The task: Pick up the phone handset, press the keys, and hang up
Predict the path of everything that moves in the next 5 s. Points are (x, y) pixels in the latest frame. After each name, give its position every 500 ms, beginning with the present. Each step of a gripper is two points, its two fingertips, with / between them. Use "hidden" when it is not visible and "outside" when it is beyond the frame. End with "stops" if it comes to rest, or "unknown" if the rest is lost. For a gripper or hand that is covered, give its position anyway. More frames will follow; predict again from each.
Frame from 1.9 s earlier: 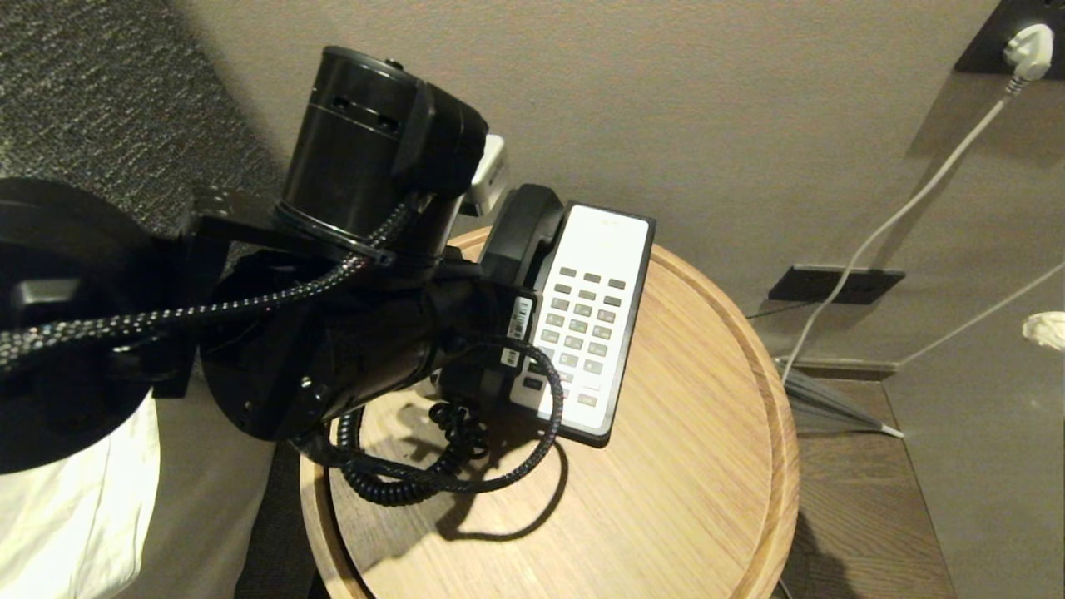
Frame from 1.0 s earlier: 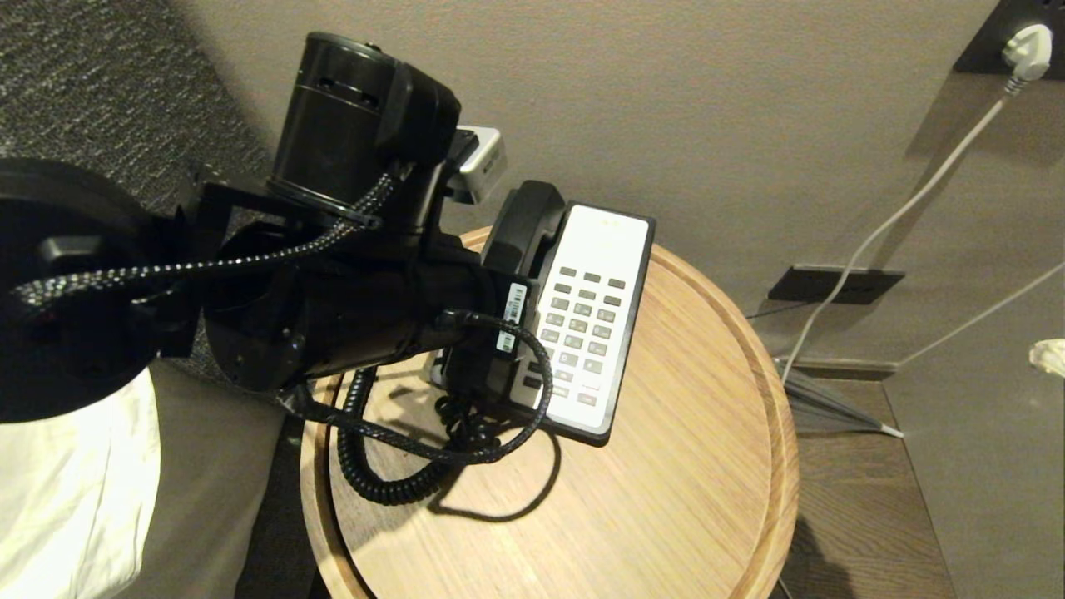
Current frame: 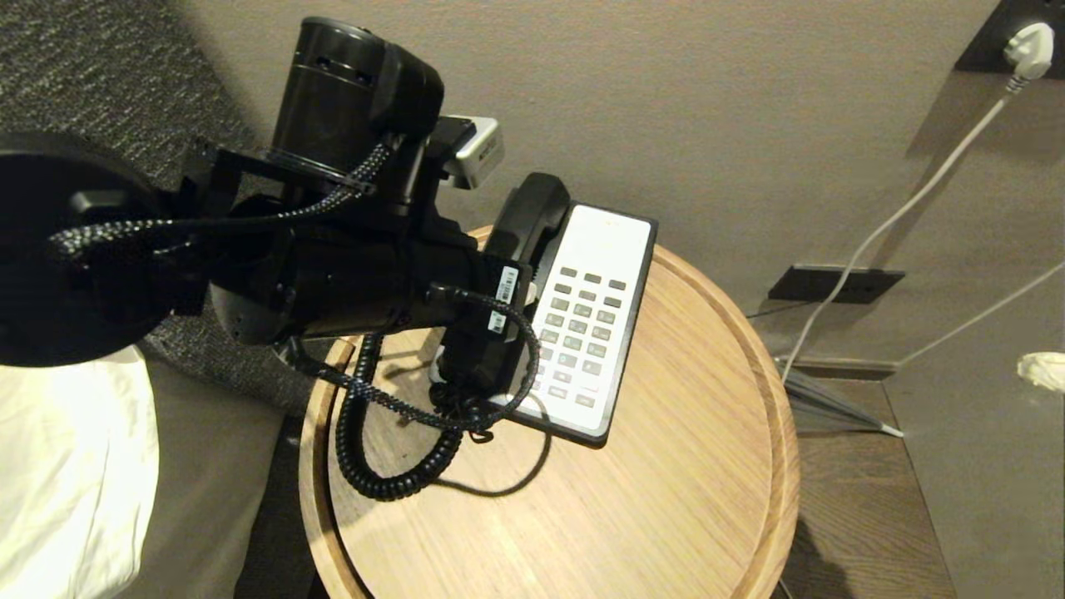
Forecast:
robot's left gripper: (492, 279)/(530, 291) (490, 277)/(528, 289) (465, 251)/(541, 271) (315, 134)/(375, 134) outside outside stops
robot's right gripper: (1030, 364)/(1031, 364) (1028, 372)/(1029, 372) (1027, 380)/(1028, 380) (978, 367)/(978, 367) (745, 319)/(746, 318) (608, 417)/(610, 416) (582, 404)/(584, 403) (590, 393)/(592, 392) (589, 394)/(591, 393) (585, 395)/(588, 394) (588, 379)/(590, 379)

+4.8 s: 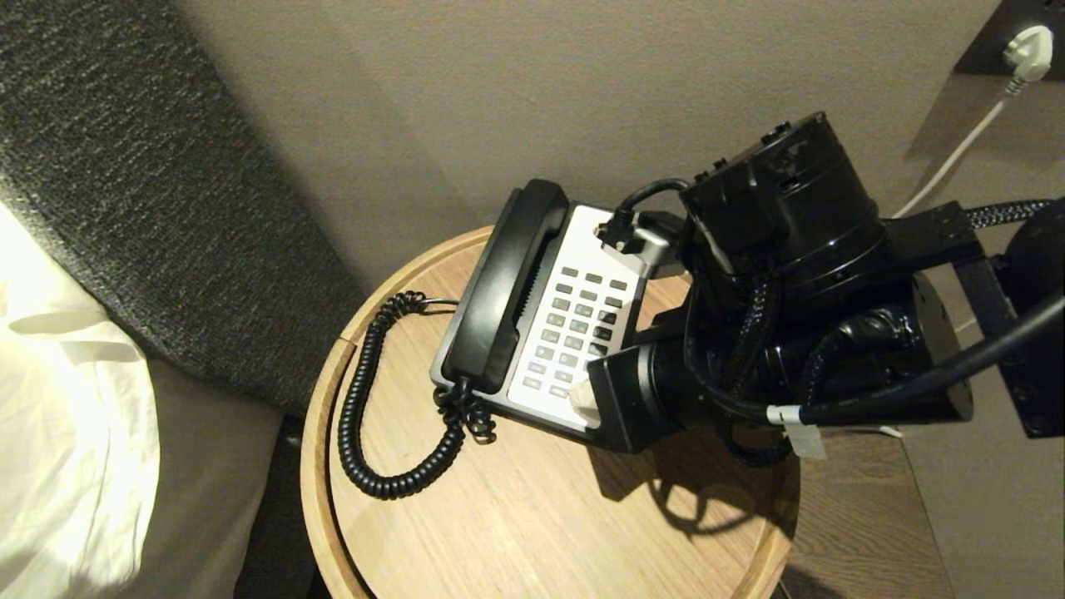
robot's right gripper: (584, 388)/(586, 388) (611, 363)/(613, 362) (676, 319)/(679, 318) (723, 285)/(725, 284) (754, 267)/(756, 267) (775, 266)/(776, 266) (832, 275)/(834, 275) (954, 293)/(955, 293) outside outside outside

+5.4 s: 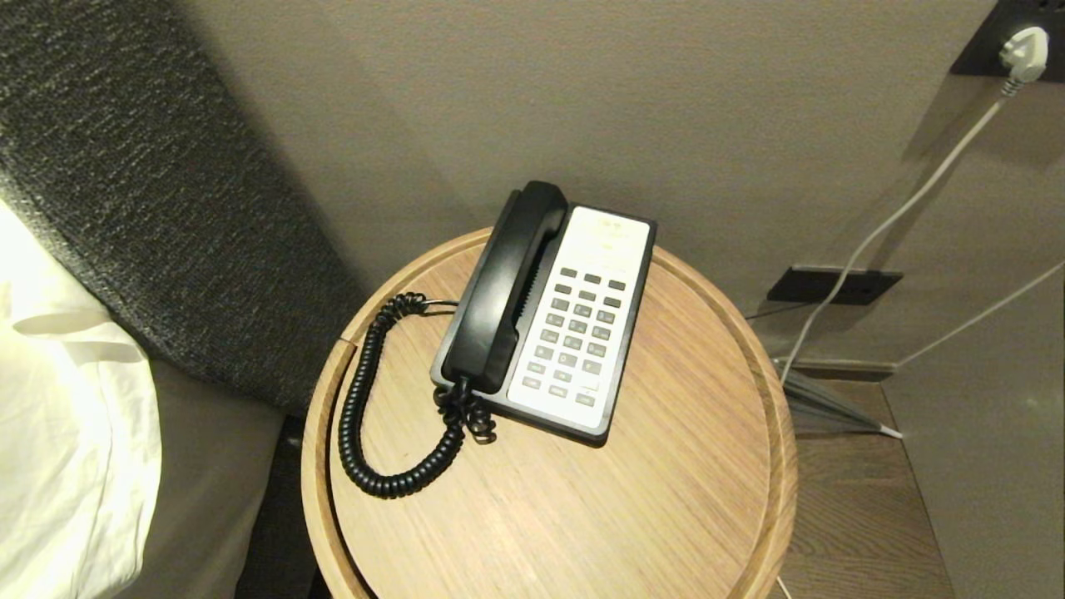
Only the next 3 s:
black phone handset: (504, 286) (504, 286) (504, 288) (508, 296) (511, 310) (513, 324) (516, 339)

